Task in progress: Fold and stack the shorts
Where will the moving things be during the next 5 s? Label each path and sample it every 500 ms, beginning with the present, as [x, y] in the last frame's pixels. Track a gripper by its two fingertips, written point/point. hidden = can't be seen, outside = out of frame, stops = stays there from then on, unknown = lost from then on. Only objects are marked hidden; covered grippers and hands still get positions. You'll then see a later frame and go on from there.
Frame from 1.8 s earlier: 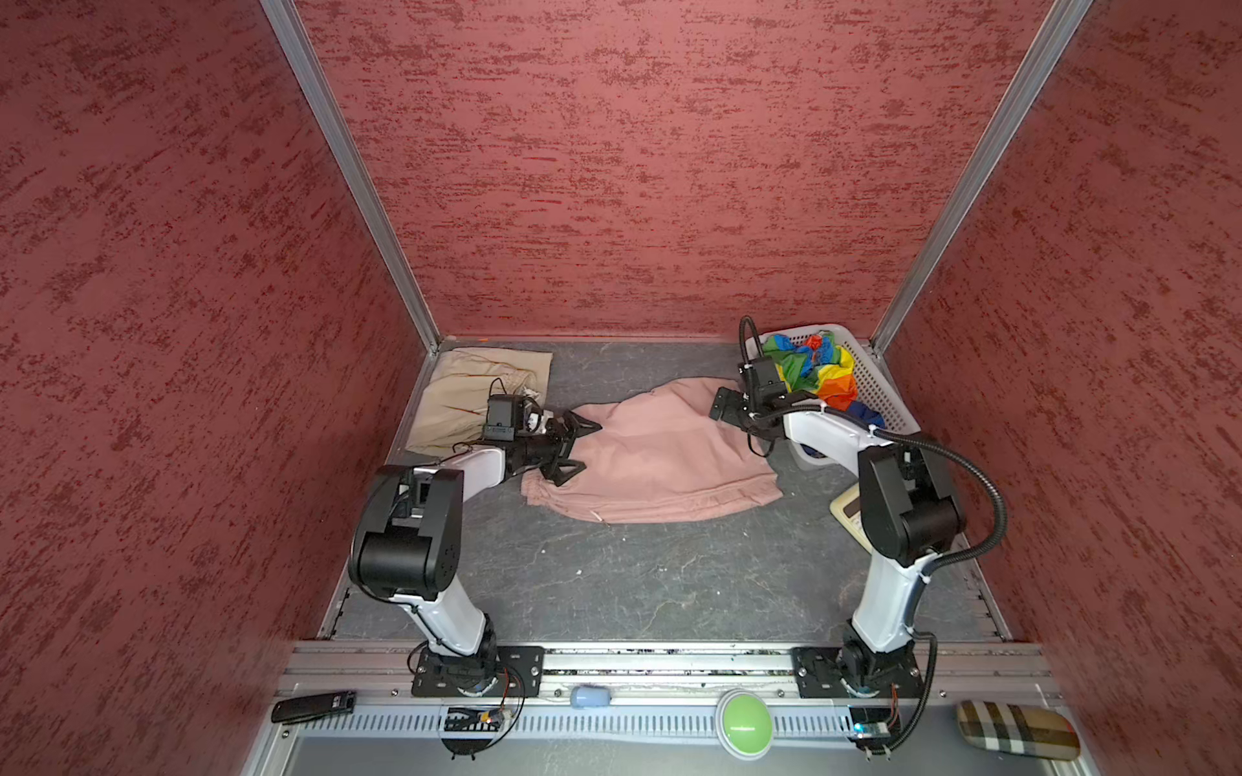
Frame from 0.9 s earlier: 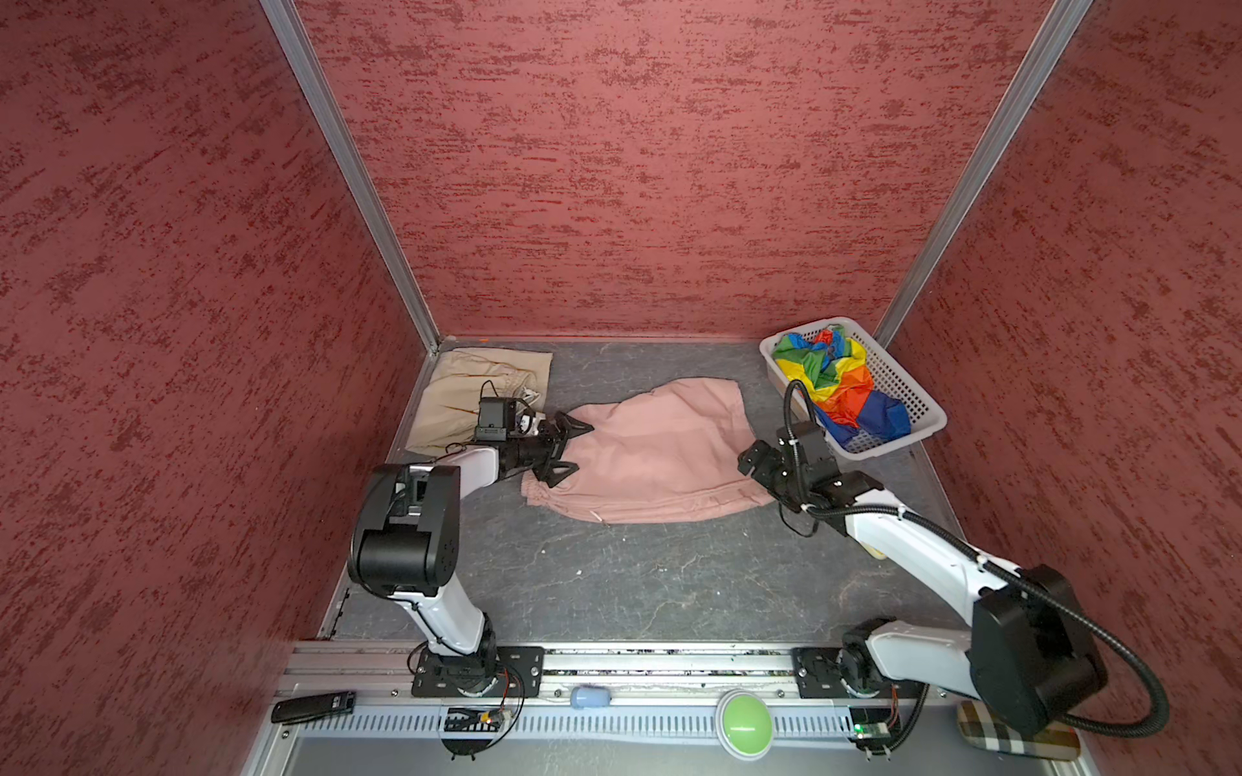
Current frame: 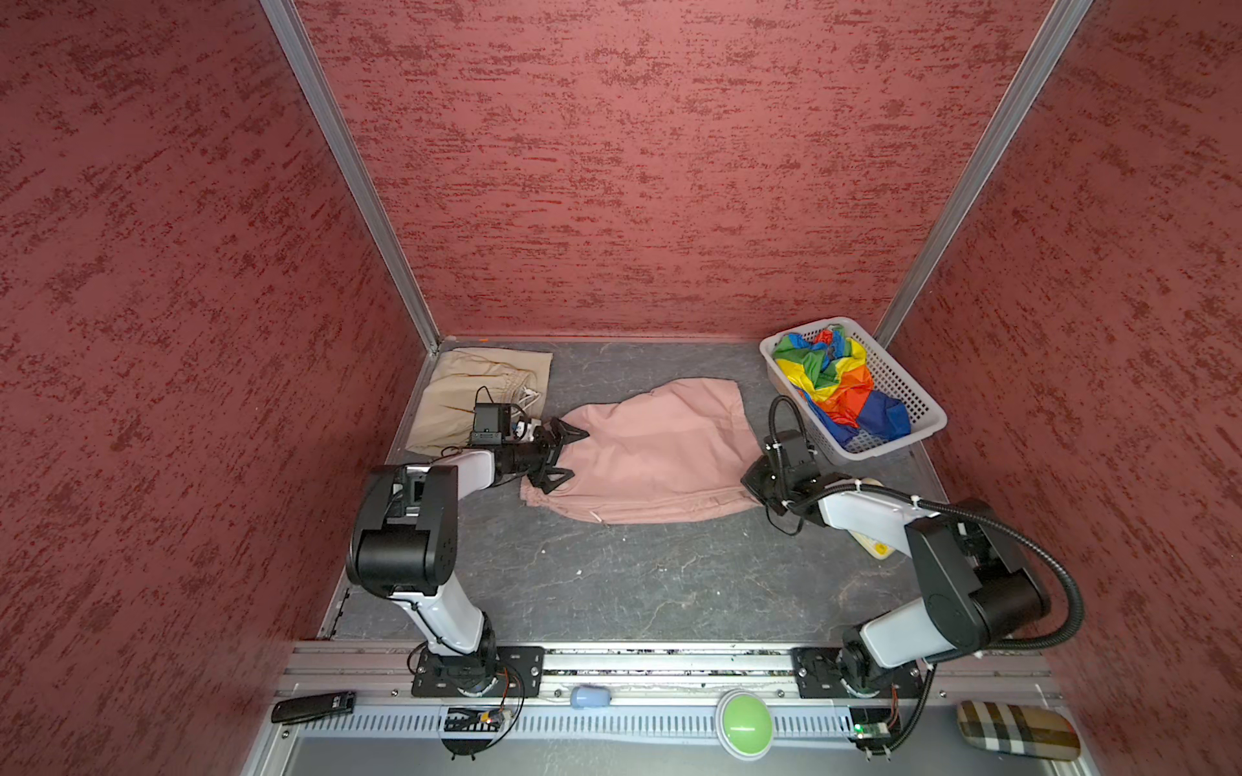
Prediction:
pink shorts: [654, 456] [654, 458] [654, 464] [654, 470] [656, 471] [658, 471] [658, 469] [658, 467] [658, 464] [672, 466] [690, 468]
robot's left gripper: [574, 472]/[587, 435] [573, 475]/[587, 437] [564, 477]/[578, 439] [512, 459]/[543, 428] [518, 495]/[552, 475] [540, 490]/[544, 488] [540, 455]/[544, 455] [554, 422]/[559, 422] [619, 432]/[623, 430] [647, 442]/[650, 440] [678, 442]/[684, 436]
robot's right gripper: [749, 479]/[751, 481] [755, 478]/[756, 479] [745, 493]/[773, 514] [729, 442]/[769, 459] [734, 458]/[775, 472] [730, 452]/[768, 466] [713, 455]/[750, 469] [674, 459]/[710, 470] [664, 458]/[699, 470] [664, 459]/[698, 471] [700, 464]/[737, 477]

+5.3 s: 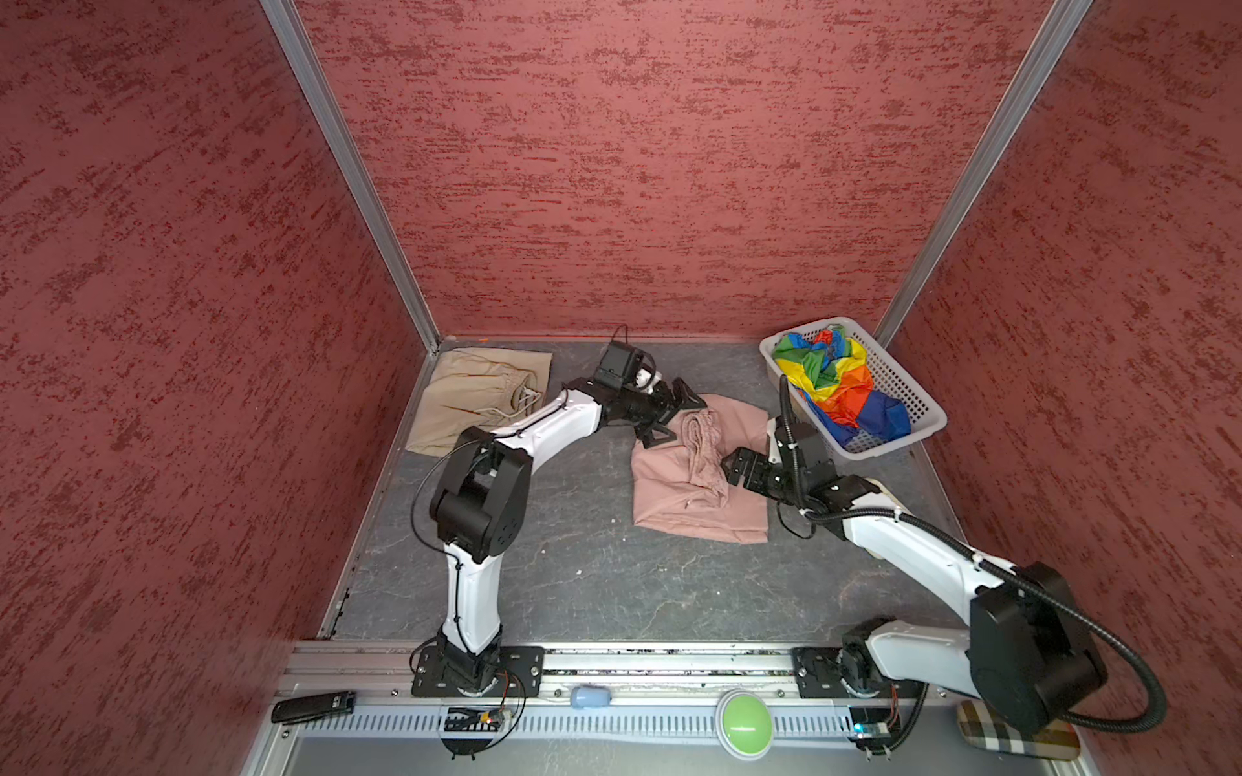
pink shorts: [701, 469] [701, 469] [712, 473] [741, 481] stops
robot's left gripper: [676, 434]/[704, 404] [613, 435]/[633, 401] [648, 455]/[667, 420] [690, 484]/[705, 447] [667, 481]/[684, 446] [669, 418]/[686, 386] [708, 439]/[728, 411] [694, 417]/[713, 390] [665, 414]/[685, 385] [700, 492]/[721, 463] [671, 499]/[687, 470]
robot's right gripper: [720, 464]/[759, 478] [685, 467]/[729, 466] [709, 468]/[730, 464] [755, 464]/[767, 465] [764, 463]/[812, 474] [724, 461]/[761, 477] [726, 479]/[763, 494] [736, 490]/[774, 505] [752, 471]/[792, 489] [761, 479]/[793, 490] [771, 493]/[791, 501]

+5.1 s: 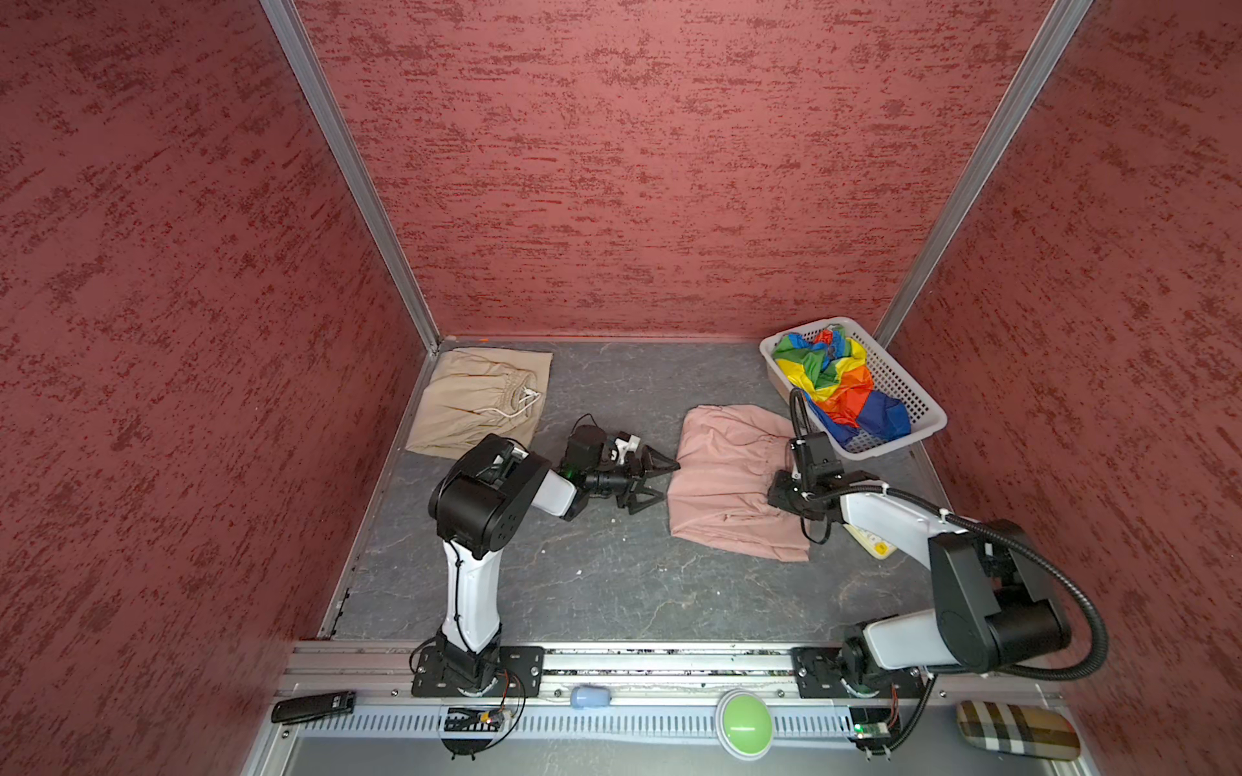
pink shorts: [737, 481] [743, 482] [748, 483] [721, 470] [645, 438] [570, 407] [527, 392] [505, 389] [489, 396] [484, 402] [479, 402]
robot's left gripper: [663, 496]/[678, 468] [660, 449]/[693, 435] [690, 482]/[710, 479] [661, 467]/[663, 467] [576, 401]/[578, 402] [531, 359]/[533, 361] [490, 343]/[492, 343] [468, 349]/[470, 349] [433, 365]/[442, 365] [459, 311]/[511, 310] [658, 357]/[698, 368]
robot's right gripper: [769, 493]/[790, 501] [760, 465]/[802, 482] [771, 462]/[813, 482] [766, 462]/[808, 480] [699, 437]/[739, 448] [673, 428]/[711, 437] [665, 422]/[701, 431] [656, 422]/[692, 430] [653, 426]/[690, 434] [720, 376]/[759, 390] [812, 373]/[846, 399]

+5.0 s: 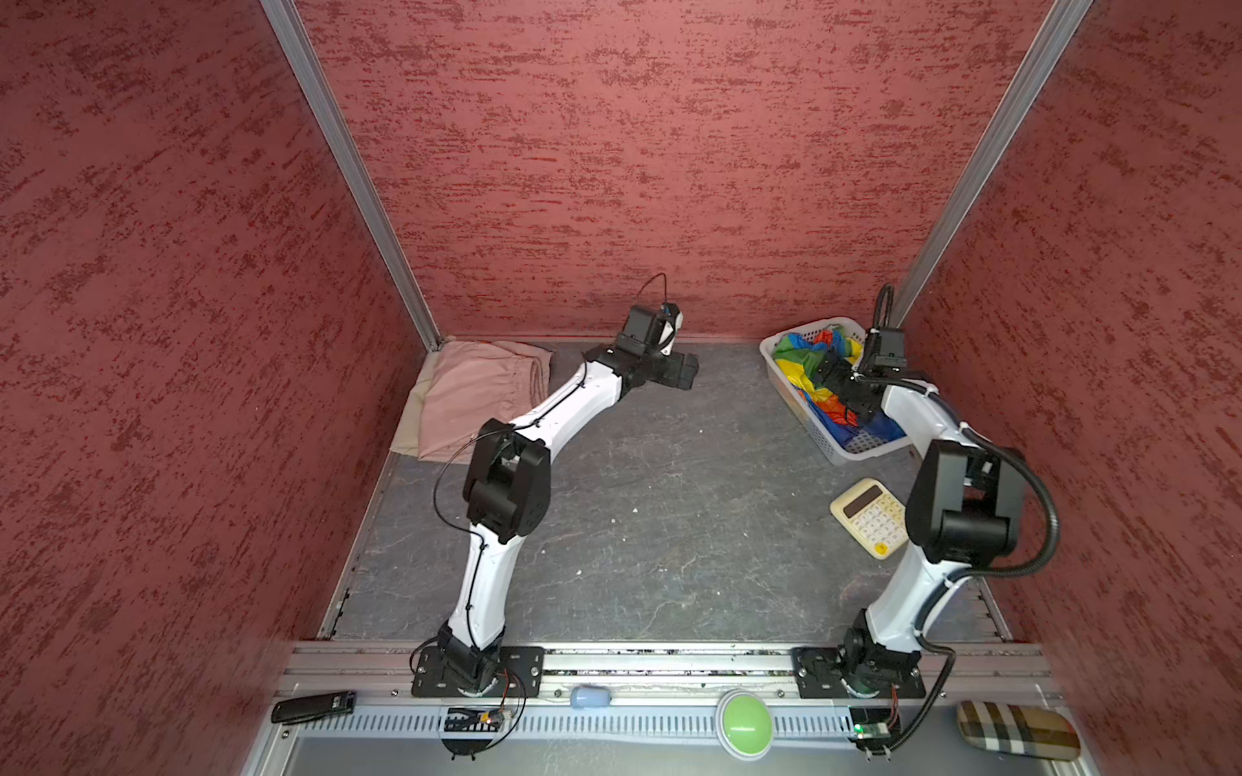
rainbow striped shorts: [834, 386] [831, 382] [821, 343] [692, 344] [649, 434] [650, 428] [659, 407] [664, 405] [663, 402] [660, 397] [658, 391]
robot's left gripper: [658, 357]/[698, 368] [705, 358]/[745, 377] [684, 333]/[727, 350] [543, 318]/[591, 310] [565, 404]/[599, 384] [573, 440]/[603, 415] [575, 451]/[604, 425] [596, 466]/[617, 433] [602, 466]/[620, 431] [601, 474]/[619, 439] [618, 479]/[627, 447]
robot's right gripper: [812, 373]/[846, 399] [811, 378]/[812, 379] [821, 288]/[822, 289] [700, 324]/[722, 330] [681, 431]/[720, 439] [681, 472]/[704, 477] [707, 380]/[721, 382] [701, 452]/[742, 460] [698, 490]/[730, 498] [715, 463]/[716, 463] [720, 434]/[721, 434]

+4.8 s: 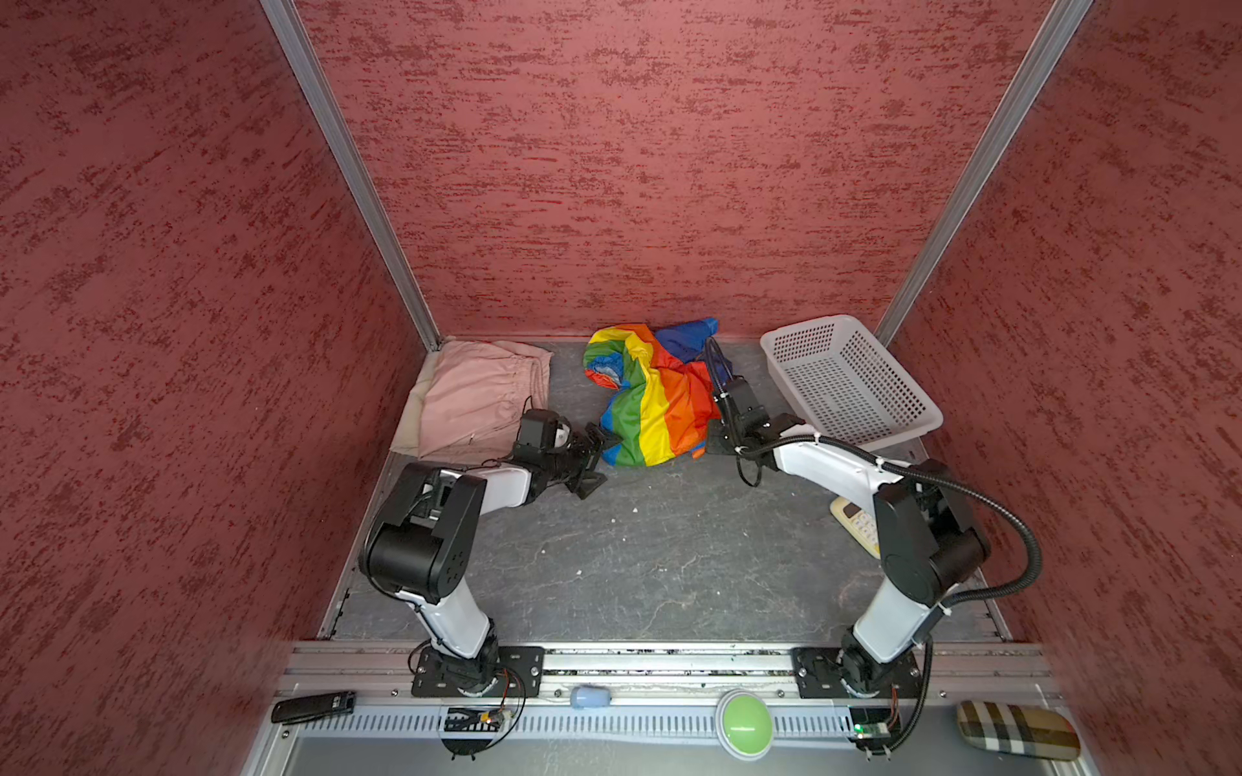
rainbow striped shorts: [658, 392] [657, 389] [654, 380] [652, 361] [660, 422] [648, 456] [639, 460] [635, 460] [635, 460] [635, 468] [633, 477]
robot's left gripper: [607, 477]/[622, 440] [630, 471]/[633, 445] [638, 447]/[638, 446] [596, 326]/[596, 325] [581, 310]/[582, 308] [581, 369]/[582, 368] [566, 354]/[566, 353] [571, 368]/[571, 367] [570, 368]/[570, 367] [557, 382]/[557, 381] [544, 394]/[544, 393]
robot's right gripper: [719, 435]/[720, 435] [714, 413]/[715, 413] [712, 394]/[713, 394] [758, 357]/[759, 357] [768, 296]/[769, 296] [709, 359]/[713, 359] [714, 361]/[750, 375] [645, 376]/[677, 392] [666, 357]/[667, 357] [740, 384]/[742, 384] [759, 404]/[786, 421]

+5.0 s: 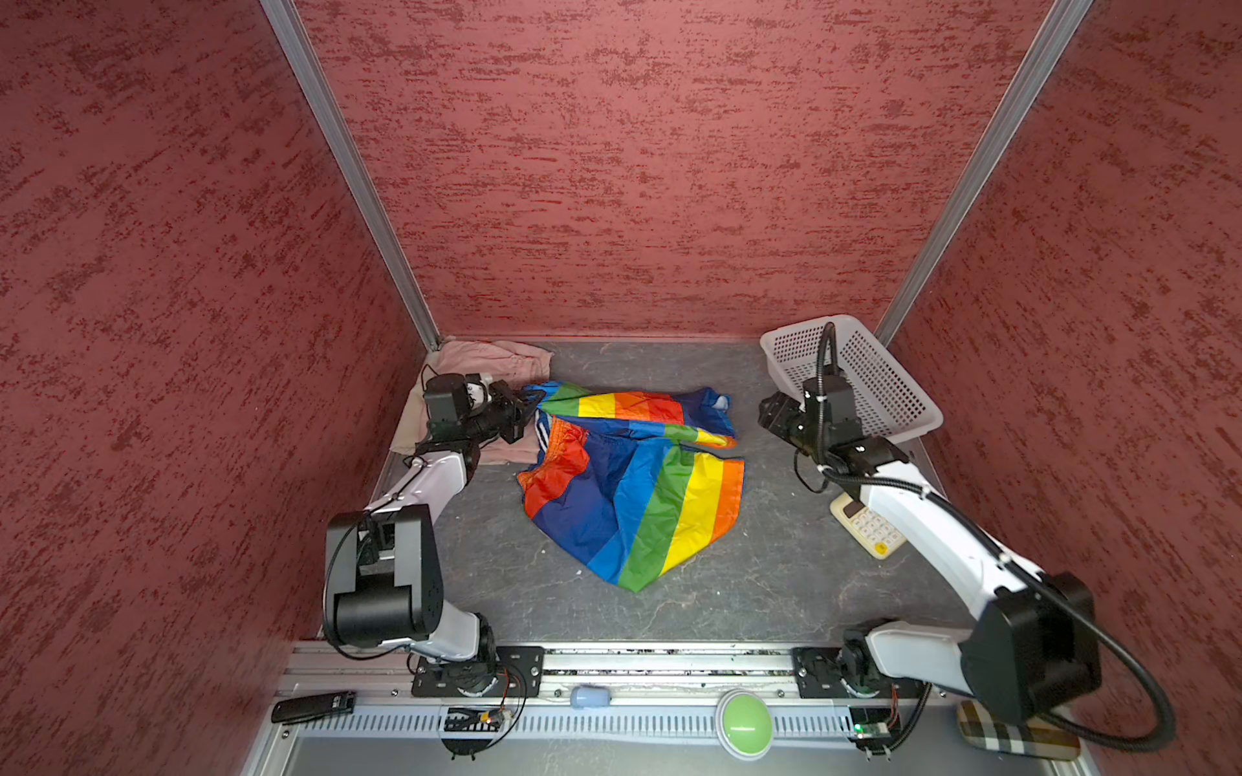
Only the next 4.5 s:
rainbow striped shorts: [633, 477] [631, 477] [628, 471] [629, 406] [646, 307] [649, 417] [642, 477] [609, 473] stops
robot's left gripper: [544, 394]/[544, 393] [545, 391]/[545, 390] [544, 388]/[544, 387] [529, 306]/[529, 304] [479, 220]/[479, 220] [521, 259]/[521, 258] [552, 368]/[552, 367] [512, 366]/[512, 365] [516, 364]/[516, 363] [528, 361]/[528, 360]
robot's right gripper: [758, 404]/[786, 421] [707, 430]/[718, 466] [701, 434]/[701, 439] [748, 312]/[748, 313] [871, 232]/[872, 231] [778, 217]/[779, 217] [721, 336]/[722, 337] [761, 378]/[786, 388] [677, 402]/[706, 418] [651, 375]/[662, 402]

